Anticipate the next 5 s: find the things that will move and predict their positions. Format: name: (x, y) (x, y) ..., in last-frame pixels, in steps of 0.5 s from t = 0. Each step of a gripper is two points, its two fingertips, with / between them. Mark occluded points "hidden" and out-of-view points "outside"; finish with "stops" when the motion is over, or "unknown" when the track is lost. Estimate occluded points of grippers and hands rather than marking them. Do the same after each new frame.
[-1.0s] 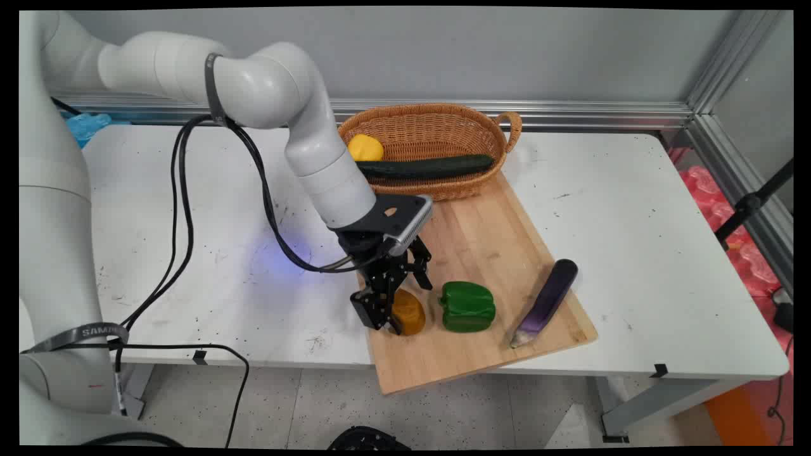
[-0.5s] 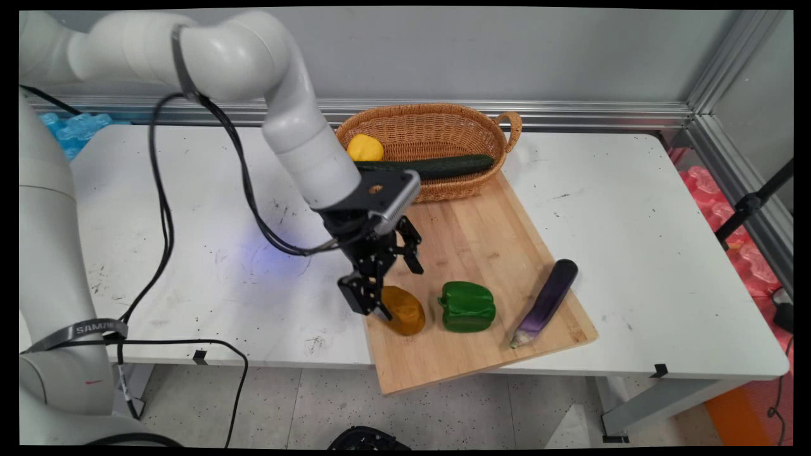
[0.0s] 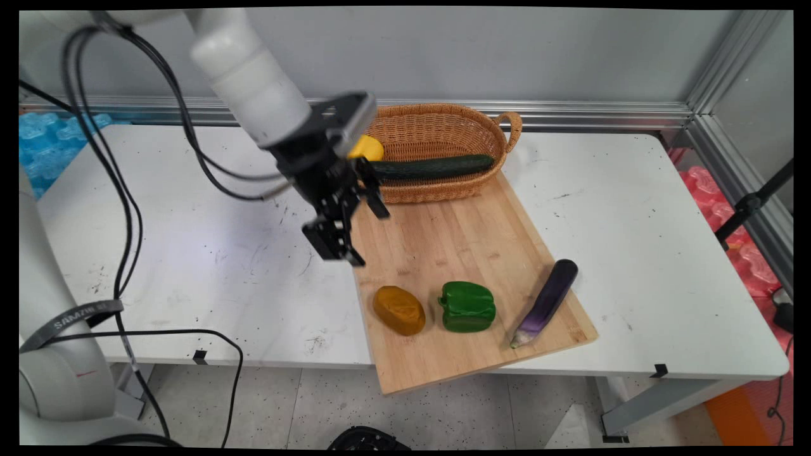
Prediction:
dark green cucumber: (417, 168) (417, 168) (417, 168) (417, 168) (417, 168) (417, 168) (417, 168) (412, 161) (408, 137) (414, 140) (427, 163)
black robot gripper: (360, 265)/(384, 215) (347, 204)/(357, 158) (362, 162)/(360, 128) (382, 132)/(371, 107) (417, 145)/(402, 118) (430, 163)/(418, 139) (434, 177)/(426, 157) (429, 173)/(422, 154) (426, 148)/(418, 129) (432, 153)/(425, 133) (446, 177)/(438, 157)

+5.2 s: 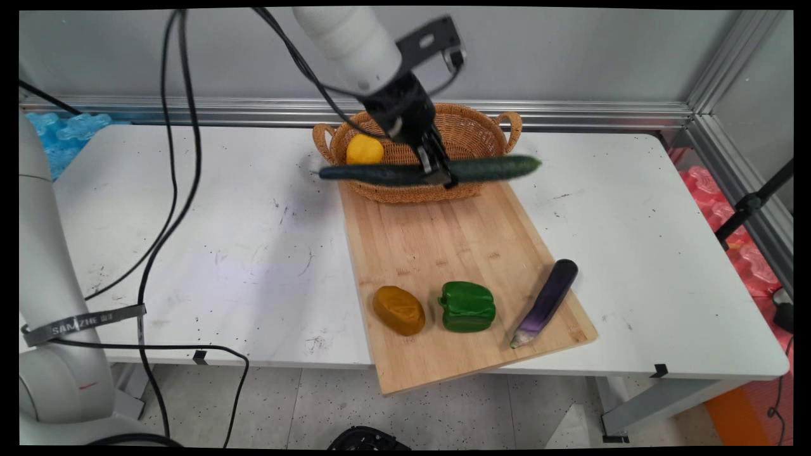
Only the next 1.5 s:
dark green cucumber: (432, 172) (446, 209) (454, 232) (457, 242)
black robot gripper: (451, 186)/(444, 166) (463, 223)/(456, 202) (468, 249)/(461, 226) (468, 262)/(460, 234)

